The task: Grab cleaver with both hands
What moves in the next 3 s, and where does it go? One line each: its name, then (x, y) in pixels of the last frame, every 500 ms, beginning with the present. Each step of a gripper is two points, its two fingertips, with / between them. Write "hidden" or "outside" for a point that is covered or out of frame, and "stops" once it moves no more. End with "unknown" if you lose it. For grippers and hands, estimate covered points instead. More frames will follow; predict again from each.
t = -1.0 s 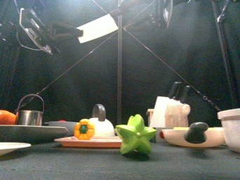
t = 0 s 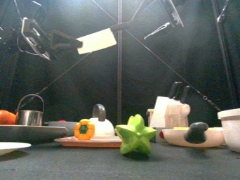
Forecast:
cleaver with black handle: (101, 39) (101, 39) (100, 50) (98, 57) (98, 58) (99, 60) (99, 61)
left gripper: (82, 44)/(81, 46) (83, 44)/(81, 46) (82, 53)/(81, 54) (80, 59)/(79, 60) (80, 59)/(79, 61) (80, 61)/(79, 63) (81, 62)/(79, 64)
right gripper: (131, 21)/(145, 38) (132, 27)/(147, 41) (129, 30)/(139, 50) (125, 41)/(131, 58) (123, 42)/(126, 57) (122, 45)/(125, 60) (121, 47)/(124, 62)

